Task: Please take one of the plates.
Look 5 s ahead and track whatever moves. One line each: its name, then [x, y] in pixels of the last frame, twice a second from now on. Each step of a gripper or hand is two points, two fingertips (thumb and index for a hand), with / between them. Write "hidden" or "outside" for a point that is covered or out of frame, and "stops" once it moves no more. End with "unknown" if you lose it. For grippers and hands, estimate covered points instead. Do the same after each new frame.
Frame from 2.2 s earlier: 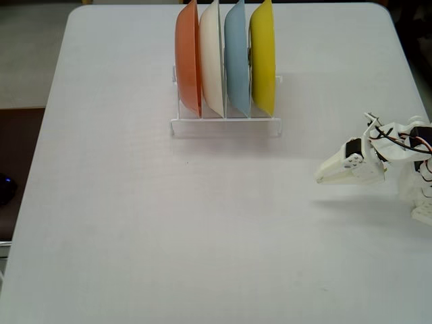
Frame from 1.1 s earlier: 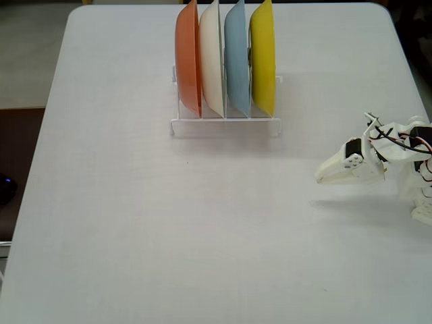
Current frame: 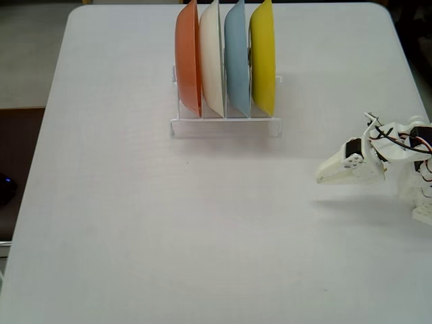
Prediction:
yellow plate: [263, 58] [263, 58] [263, 58] [263, 58] [263, 58] [263, 58] [263, 58] [264, 58] [270, 53] [280, 45] [283, 72]
gripper: [316, 179]/[315, 177] [318, 178]/[317, 178] [311, 116]/[311, 116] [305, 46]/[304, 44] [284, 45]/[271, 34] [282, 43]/[266, 33] [274, 39]/[257, 30] [268, 37]/[260, 33] [273, 30]/[272, 30] outside outside

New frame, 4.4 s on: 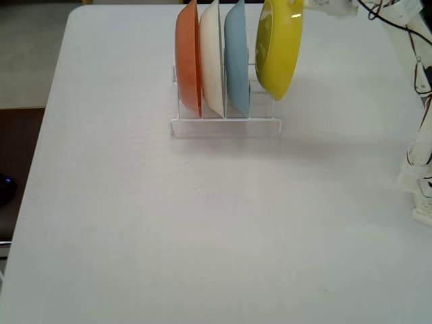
yellow plate: [279, 39] [283, 66] [286, 94] [290, 121] [247, 127] [201, 122] [188, 118] [188, 117] [183, 117] [134, 131] [75, 144]
human hand: outside outside outside outside outside outside outside [86, 67]/[126, 64] [103, 74]/[123, 67] [55, 83]/[76, 76] [8, 91]/[30, 82]
gripper: outside outside outside [299, 60]/[299, 59] [263, 61]/[263, 60] [245, 63]/[246, 63] [248, 51]/[248, 51] [247, 50]/[248, 50] [242, 52]/[258, 34] [237, 69]/[252, 30] [267, 76]/[267, 36]

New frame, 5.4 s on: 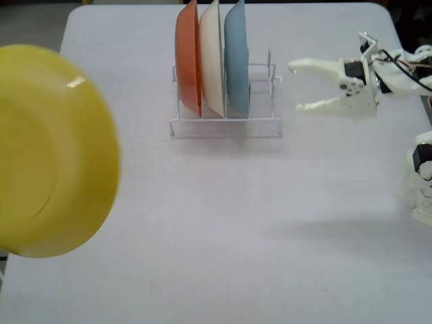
gripper: [294, 105]/[284, 70] [313, 140]/[301, 113] [315, 168]/[303, 151] [313, 176]/[313, 175] [316, 179]/[315, 178] [316, 179]/[316, 179] [317, 184]/[316, 184] stops

